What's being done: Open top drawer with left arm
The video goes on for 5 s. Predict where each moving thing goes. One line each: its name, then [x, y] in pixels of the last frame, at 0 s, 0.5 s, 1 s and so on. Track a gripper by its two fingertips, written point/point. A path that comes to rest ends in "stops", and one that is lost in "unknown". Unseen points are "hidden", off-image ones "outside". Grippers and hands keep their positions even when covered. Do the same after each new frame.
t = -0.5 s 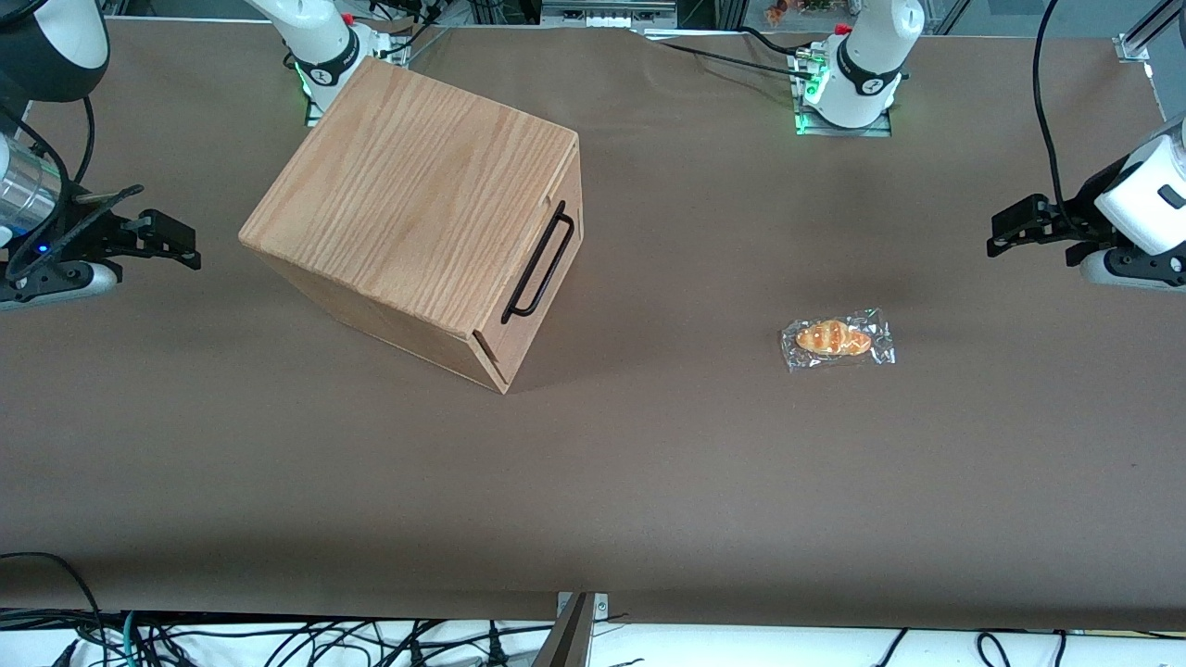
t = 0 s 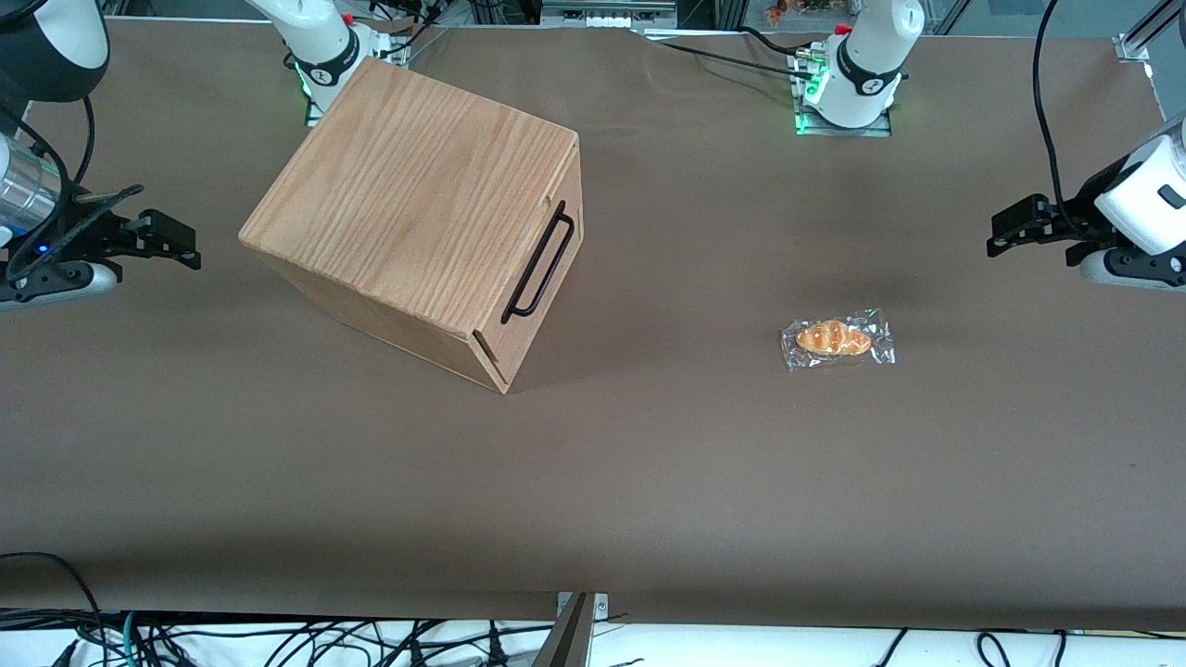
wooden top drawer with black handle: [478, 237] [478, 237] [478, 237] [478, 237] [478, 237] [478, 237] [478, 237] [478, 237] [479, 237] [486, 239] [511, 251]
gripper: [994, 246]/[1069, 253] [993, 247]/[1069, 253] [993, 247]/[1069, 253] [983, 251]/[1057, 258] [806, 265]/[860, 283] [661, 264]/[713, 283] [577, 259]/[630, 274] [546, 252]/[599, 266] [544, 255]/[596, 268] [550, 264]/[602, 276] [571, 286]/[623, 295]

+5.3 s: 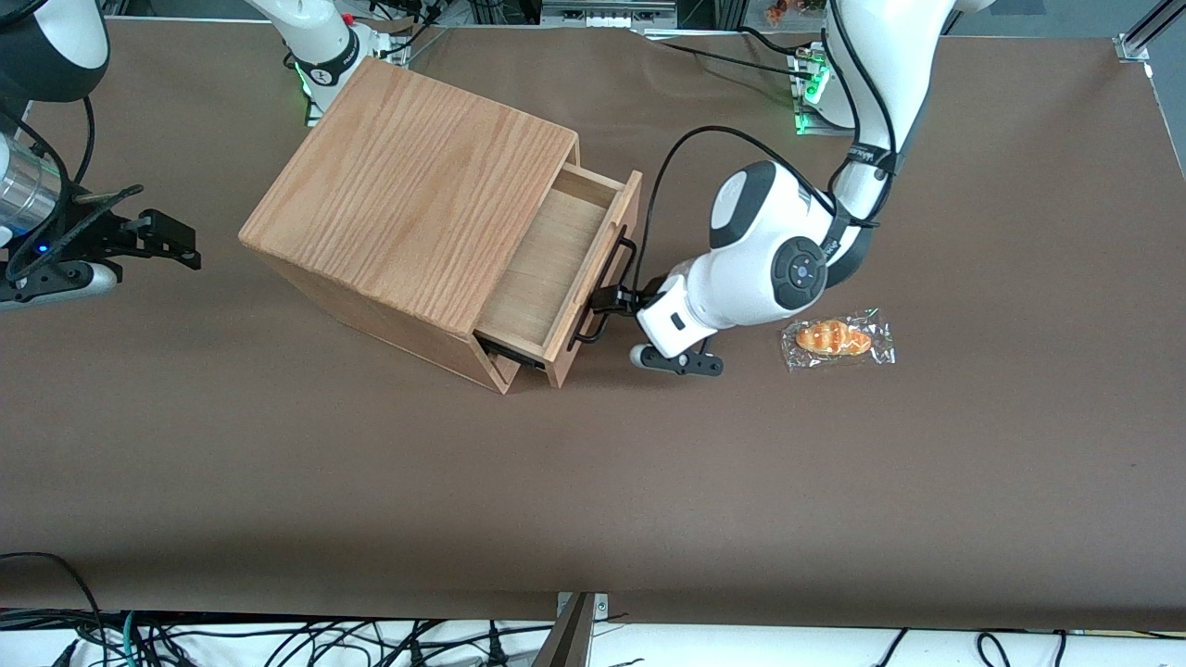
wooden top drawer with black handle: [539, 263] [562, 273] stops
gripper: [597, 308]/[647, 316] [617, 323]/[667, 330] [625, 329]/[675, 336] [627, 329]/[677, 335] [704, 347]/[753, 344] [794, 356]/[846, 355] [849, 354]/[903, 357] [898, 334]/[955, 341] [991, 279]/[1058, 291] [1003, 212]/[1080, 232] [1005, 207]/[1085, 228]

